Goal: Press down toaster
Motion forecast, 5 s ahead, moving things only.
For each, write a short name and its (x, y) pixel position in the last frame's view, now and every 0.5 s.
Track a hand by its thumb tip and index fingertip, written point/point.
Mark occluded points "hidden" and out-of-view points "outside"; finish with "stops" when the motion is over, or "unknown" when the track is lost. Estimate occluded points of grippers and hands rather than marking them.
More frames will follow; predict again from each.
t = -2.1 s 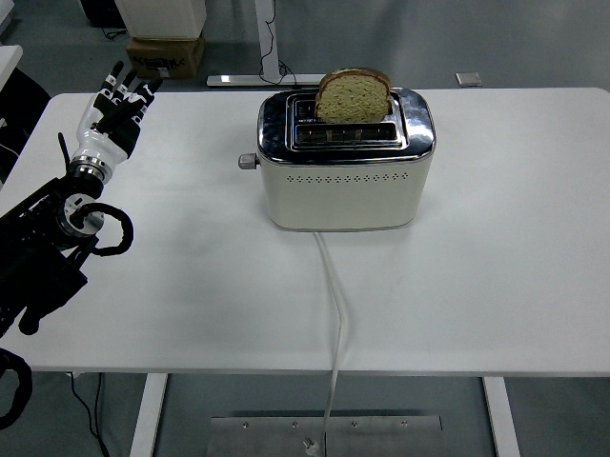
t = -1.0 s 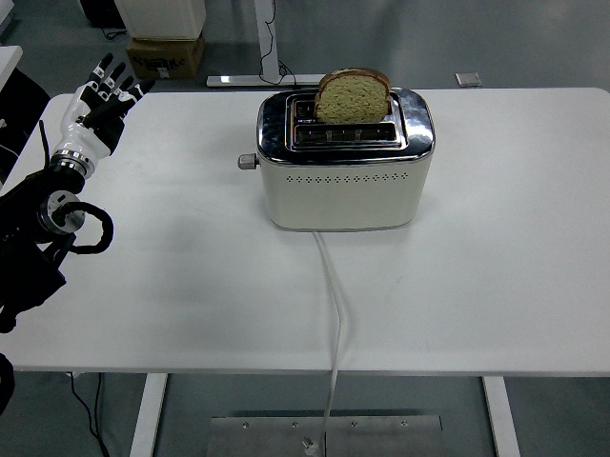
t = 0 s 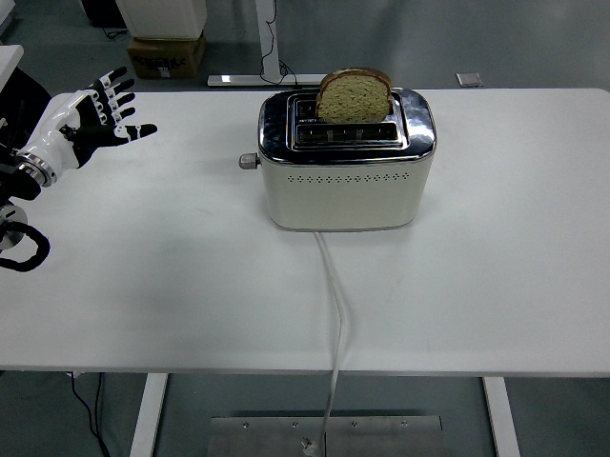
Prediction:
black and white robot hand: (155, 129)/(125, 70) (174, 181)/(164, 108) (176, 189)/(177, 109) (184, 209)/(200, 126) (188, 229)/(214, 148) (200, 230)/(227, 149) (209, 232)/(236, 151) (212, 236)/(239, 155) (216, 238)/(243, 158) (219, 240)/(246, 160) (224, 242)/(250, 162)

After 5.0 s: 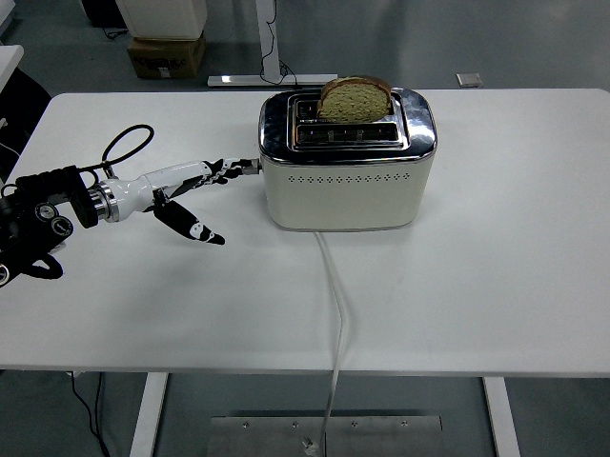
silver toaster lever: (252, 167) (252, 171) (253, 177) (254, 181) (255, 184) (254, 179) (251, 164) stops
slice of bread: (355, 109) (355, 113) (355, 120) (355, 124) (356, 125) (356, 119) (356, 104) stops
black and white robot hand: (224, 242)/(250, 162) (223, 247)/(248, 168) (226, 253)/(250, 174) (229, 256)/(253, 178) (232, 259)/(255, 181) (231, 262)/(252, 185) (227, 263)/(245, 189) (224, 260)/(240, 185) (184, 220)/(181, 152) (148, 166)/(123, 112) (111, 130)/(75, 97)

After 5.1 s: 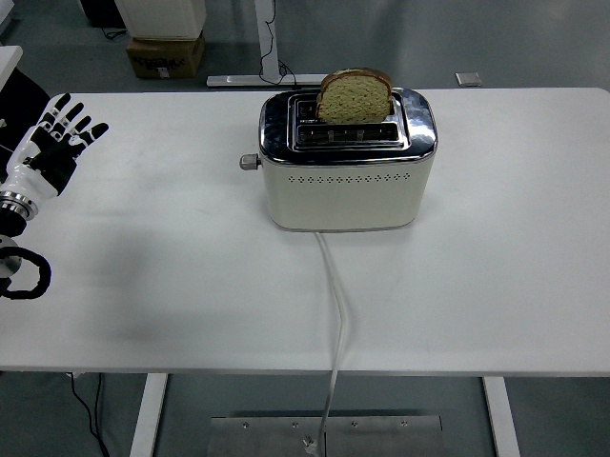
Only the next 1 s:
black and white robot hand: (107, 126)/(69, 95) (103, 111)/(64, 86) (123, 103)/(84, 80)

